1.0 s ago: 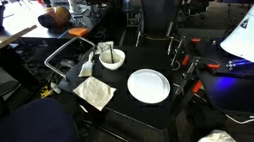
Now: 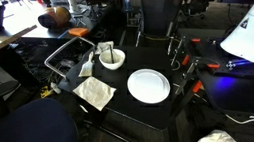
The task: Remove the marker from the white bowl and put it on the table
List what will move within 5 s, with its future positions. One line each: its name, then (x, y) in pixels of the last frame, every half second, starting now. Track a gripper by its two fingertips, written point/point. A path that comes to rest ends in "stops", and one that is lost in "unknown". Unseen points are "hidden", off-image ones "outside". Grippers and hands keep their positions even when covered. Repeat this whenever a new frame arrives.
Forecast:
gripper: outside outside (128, 14)/(111, 21) (120, 31)/(103, 36) (120, 31)/(102, 36) (121, 39)/(104, 44) (119, 46)/(103, 50) (116, 52)/(104, 56) (116, 54)/(104, 58) (113, 58)/(108, 60) (110, 56)/(108, 57)

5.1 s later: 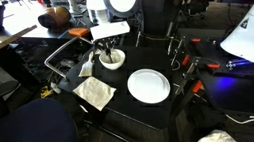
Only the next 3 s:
black marker: (110, 54) (116, 42) (128, 37) (138, 42) (142, 50) (146, 56) (149, 60)
gripper: (109, 54)/(107, 54) (115, 40)/(113, 41) (132, 37)/(129, 37) (139, 42)/(137, 42) (145, 53)/(142, 53) (148, 57)/(142, 57) (149, 50)/(134, 50)

